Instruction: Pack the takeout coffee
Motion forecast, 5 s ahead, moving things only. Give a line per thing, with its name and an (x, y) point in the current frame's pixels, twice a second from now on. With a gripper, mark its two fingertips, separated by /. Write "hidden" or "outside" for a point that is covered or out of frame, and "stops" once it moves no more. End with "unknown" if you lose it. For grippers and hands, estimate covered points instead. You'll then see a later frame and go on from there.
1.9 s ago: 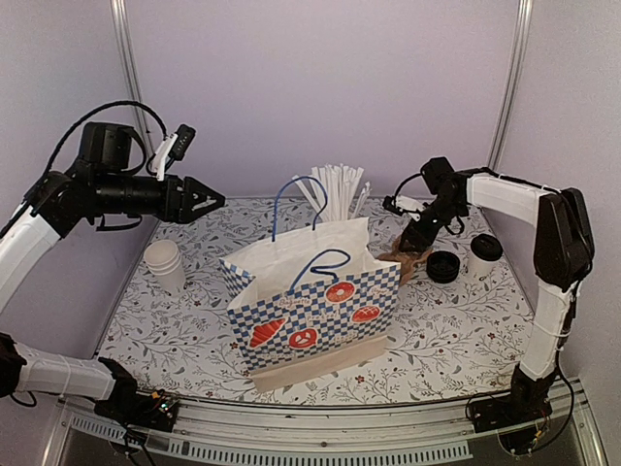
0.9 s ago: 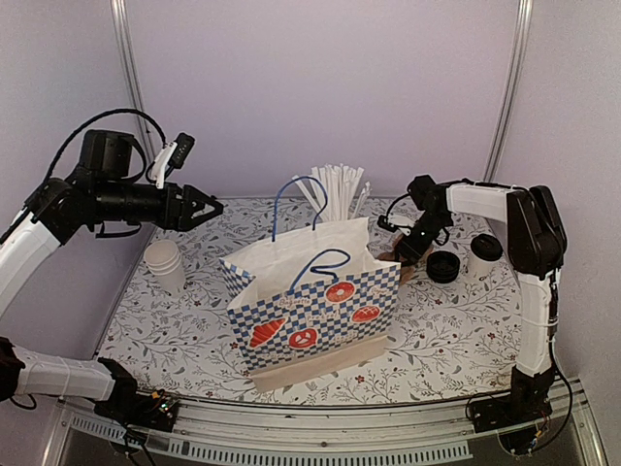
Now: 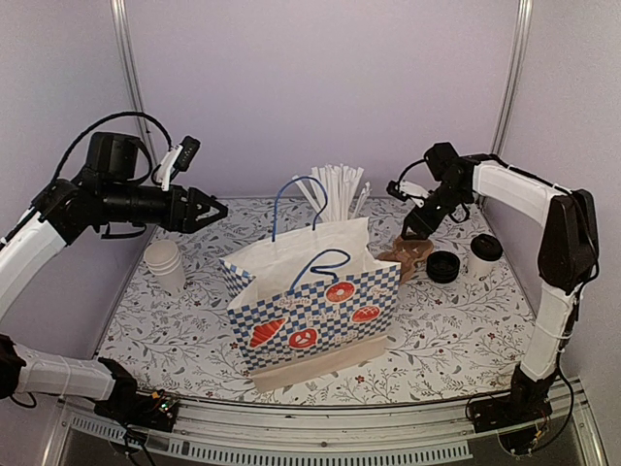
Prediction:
brown pulp cup carrier: (402, 260) (402, 260) (402, 260) (401, 250) (432, 283) (455, 330) (456, 333) (447, 324) (436, 315) stops
robot's left gripper: (210, 208)/(227, 212) (210, 208)/(227, 212) (212, 209)/(229, 214) (214, 209)/(230, 213) (217, 211)/(234, 215) (222, 215)/(238, 218) (214, 211)/(231, 213) (165, 165)/(194, 156) (187, 130)/(208, 102) (218, 111)/(229, 66) (233, 119)/(249, 84)
robot's right gripper: (403, 238)/(414, 224) (397, 262)/(408, 249) (397, 263)/(405, 254) (399, 254)/(406, 247) (427, 264)/(432, 252) (450, 318)/(444, 298) (450, 304)/(450, 301) (432, 307)/(432, 307) (408, 297)/(409, 293) (431, 271)/(437, 256) (431, 276)/(443, 253)

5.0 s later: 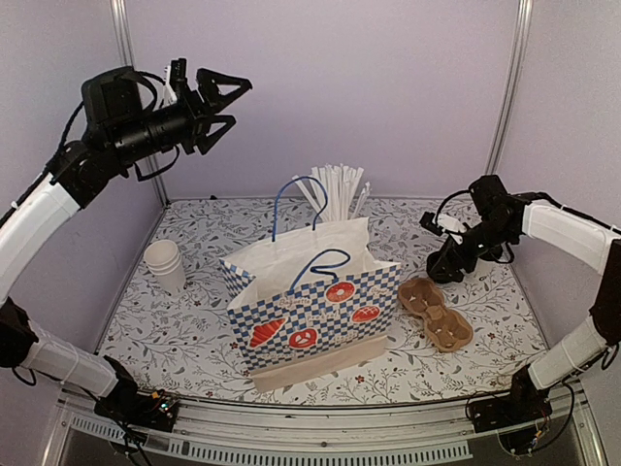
brown pulp cup carrier: (436, 315) (436, 315) (436, 315) (436, 315) (433, 305) (432, 301) (432, 301) (432, 301) (432, 301) (431, 296) (428, 282)
robot's left gripper: (233, 119)/(249, 84) (180, 195)/(218, 189) (171, 206)/(200, 199) (171, 210)/(200, 204) (178, 214)/(208, 212) stops
robot's right gripper: (431, 276)/(443, 253) (440, 308)/(453, 292) (454, 304)/(461, 293) (451, 331)/(453, 324) (441, 316)/(444, 310) (437, 302)/(444, 290) (425, 303)/(434, 288) (425, 303)/(433, 290) stops

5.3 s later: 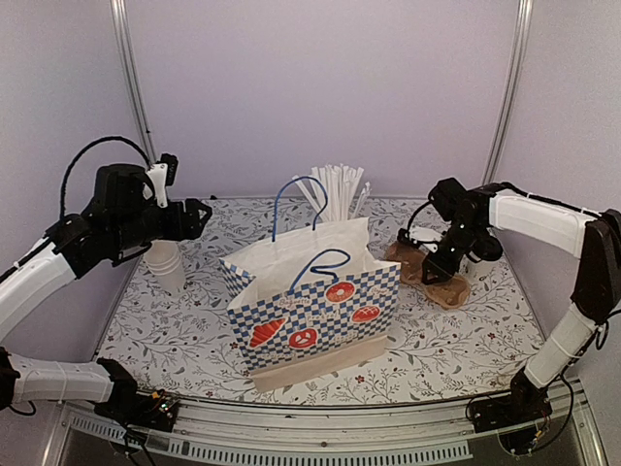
brown pulp cup carrier: (427, 275) (406, 215) (378, 217) (414, 258) (450, 299) (453, 303) stops
robot's left gripper: (180, 211)/(210, 212) (194, 188)/(214, 198) (211, 201)/(229, 210) (205, 213)/(227, 220) (197, 208)/(224, 204) (215, 271)/(261, 274) (187, 283)/(235, 284) (165, 286)/(211, 283) (190, 235)/(237, 235) (190, 158)/(233, 158) (218, 157)/(257, 172)
robot's right gripper: (426, 282)/(431, 273) (423, 179)/(429, 167) (385, 147)/(383, 128) (367, 166)/(366, 151) (414, 221)/(416, 188) (355, 215)/(357, 168) (341, 260)/(343, 210) (371, 240)/(379, 194) (350, 206)/(361, 160) (424, 242)/(433, 212) (444, 304)/(445, 269)

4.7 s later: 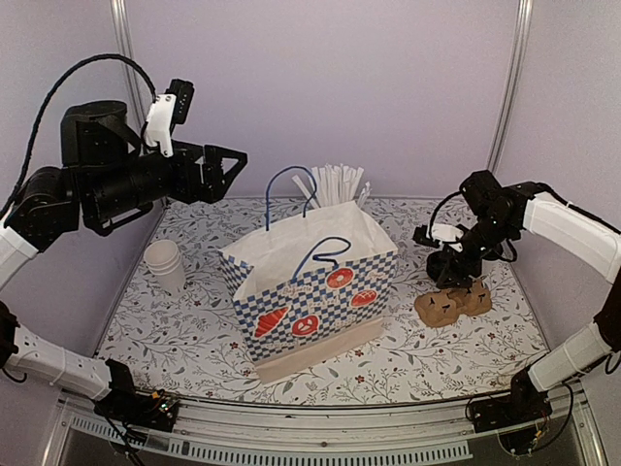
brown pulp cup carrier: (453, 303) (453, 303) (453, 303) (453, 293) (452, 259) (462, 202) (465, 161) (463, 156) (461, 160) (460, 162) (385, 121)
robot's left gripper: (203, 151)/(246, 159) (213, 165)/(250, 181) (199, 164)/(234, 179) (205, 166)/(240, 181) (250, 144)/(287, 164) (339, 155)/(376, 185) (367, 127)/(391, 142) (415, 155)/(433, 172) (428, 158)/(439, 170) (436, 166)/(443, 174) (428, 149)/(430, 151)
robot's right gripper: (438, 286)/(442, 258) (444, 310)/(441, 276) (443, 319)/(436, 287) (440, 318)/(435, 297) (443, 265)/(440, 241) (461, 192)/(454, 170) (482, 150)/(464, 126) (481, 141)/(461, 122) (475, 149)/(456, 132) (476, 146)/(457, 130) (493, 134)/(466, 110)

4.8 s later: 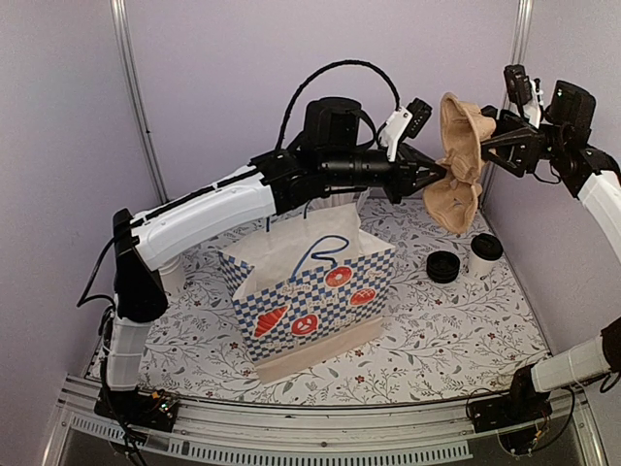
brown pulp cup carrier: (459, 163) (299, 72) (208, 145) (197, 266) (208, 311) (213, 321) (213, 321) (213, 321) (213, 320) (211, 295) (203, 214)
robot's left gripper: (439, 168)/(441, 171) (336, 71)/(338, 72) (173, 173)/(174, 172) (176, 287)/(177, 287) (195, 324)/(196, 324) (186, 295)/(202, 294) (202, 303)/(223, 305) (208, 313)/(226, 316) (208, 321)/(226, 324) (209, 313)/(221, 315) (195, 211)/(207, 211)
robot's right gripper: (479, 148)/(455, 129) (497, 133)/(473, 110) (487, 153)/(466, 136) (489, 165)/(468, 144) (487, 170)/(468, 147) (486, 172)/(467, 150) (483, 173)/(466, 151) (482, 175)/(465, 153) (481, 176)/(465, 155) (482, 178)/(465, 156) (470, 184)/(461, 163)

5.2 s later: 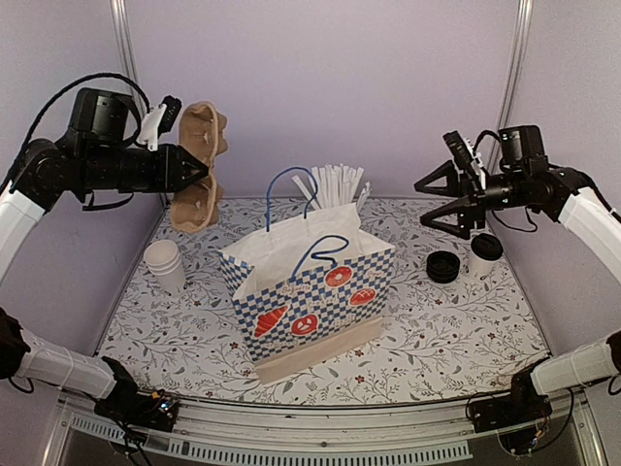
brown pulp cup carrier: (199, 167) (273, 167) (312, 201) (308, 234) (300, 262) hidden hidden hidden hidden hidden hidden
robot's left gripper: (196, 173)/(207, 172) (269, 171)/(278, 174) (308, 206)/(316, 213) (307, 239)/(315, 245) (296, 273)/(304, 281) (294, 299)/(302, 307) (298, 327)/(306, 336) (291, 317)/(306, 336) (286, 257)/(305, 279) (288, 226)/(309, 247) (286, 231)/(307, 252)
robot's right gripper: (423, 219)/(418, 188) (396, 245)/(393, 212) (407, 259)/(404, 223) (410, 270)/(405, 234) (410, 271)/(404, 234) (410, 271)/(403, 235) (410, 275)/(403, 239) (410, 273)/(403, 237) (450, 213)/(462, 196) (481, 241)/(495, 220) (483, 247)/(496, 226)

